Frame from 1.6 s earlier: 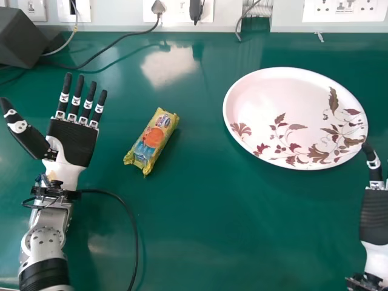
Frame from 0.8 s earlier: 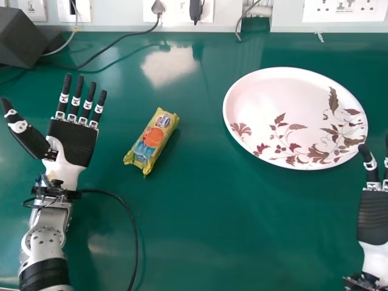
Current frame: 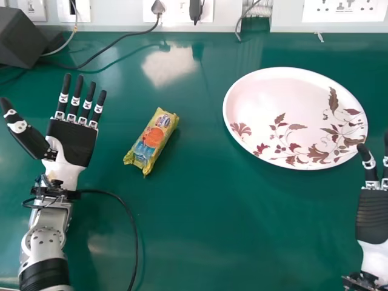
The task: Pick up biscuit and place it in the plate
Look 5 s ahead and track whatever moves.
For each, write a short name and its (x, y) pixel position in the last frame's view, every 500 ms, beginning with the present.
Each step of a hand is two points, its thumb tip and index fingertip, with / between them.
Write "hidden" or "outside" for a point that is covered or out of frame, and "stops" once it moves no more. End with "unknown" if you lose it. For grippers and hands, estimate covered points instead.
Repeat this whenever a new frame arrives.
left robot hand: (3, 99)/(68, 75) (2, 103)/(67, 75) (0, 107)/(66, 76) (0, 109)/(64, 73) (0, 112)/(59, 66) (2, 107)/(61, 59) (12, 102)/(64, 52) (49, 108)/(73, 48) (83, 116)/(86, 48) (110, 115)/(100, 48) (130, 110)/(110, 48)

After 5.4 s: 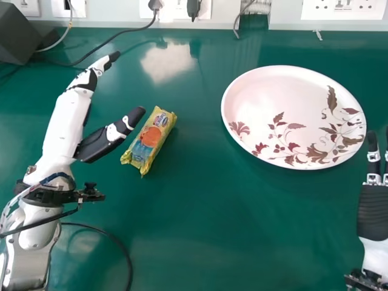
left robot hand: (142, 109)/(118, 53) (153, 109)/(124, 65) (159, 110)/(129, 75) (164, 119)/(133, 85) (167, 122)/(136, 92) (169, 126)/(139, 99) (173, 131)/(144, 107) (174, 134)/(146, 115) (173, 130)/(145, 113) (176, 135)/(147, 115) (176, 138)/(148, 117)

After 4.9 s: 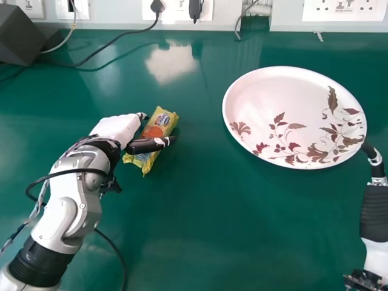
yellow biscuit packet: (151, 140) (151, 140) (151, 140) (147, 140) (143, 139) (140, 139) (137, 140) (134, 140) (134, 140) (139, 138) (145, 137)
left robot hand: (176, 138)/(148, 118) (175, 138)/(149, 116) (178, 136)/(150, 112) (170, 139)/(147, 113) (163, 141)/(144, 115) (160, 140)/(141, 116) (157, 138)/(139, 117) (154, 136)/(136, 117) (155, 134)/(137, 116) (161, 131)/(141, 114) (167, 128)/(146, 112)

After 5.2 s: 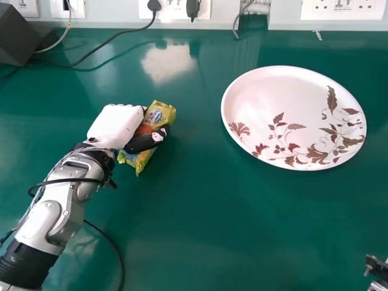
yellow biscuit packet: (147, 136) (148, 135) (150, 128) (153, 121) (159, 111) (164, 98) (169, 81) (183, 70) (210, 67) (237, 66) (257, 70)
left robot hand: (169, 127)/(147, 111) (170, 124)/(148, 108) (171, 116)/(148, 100) (173, 106)/(148, 92) (177, 93)/(151, 80) (181, 77)/(152, 66) (184, 58)/(154, 48) (200, 46)/(168, 34) (229, 46)/(197, 29) (258, 50)/(227, 30) (282, 59)/(253, 36)

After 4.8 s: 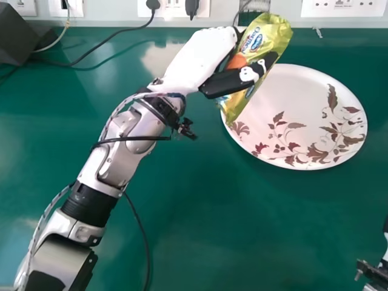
yellow biscuit packet: (252, 67) (265, 74) (278, 82) (284, 90) (282, 101) (280, 110) (278, 114) (275, 119) (274, 121) stops
left robot hand: (276, 54)/(245, 32) (290, 66)/(264, 42) (304, 77)/(283, 53) (310, 88)/(293, 62) (306, 101)/(292, 76) (303, 111)/(290, 87) (299, 117)/(289, 94) (296, 123)/(287, 100) (295, 127)/(287, 104) (294, 130)/(288, 105) (294, 135)/(289, 105)

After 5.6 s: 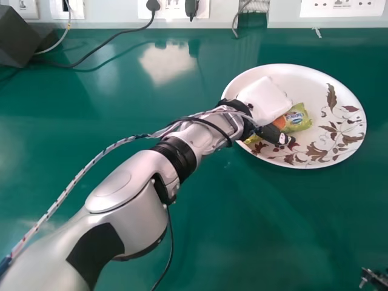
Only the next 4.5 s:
left robot hand: (295, 140)/(291, 105) (295, 140)/(291, 105) (295, 141)/(292, 105) (293, 142)/(289, 103) (293, 141)/(289, 103) (292, 134)/(285, 98) (290, 128)/(281, 93) (288, 124)/(276, 90) (288, 113)/(276, 84) (288, 104)/(276, 77)

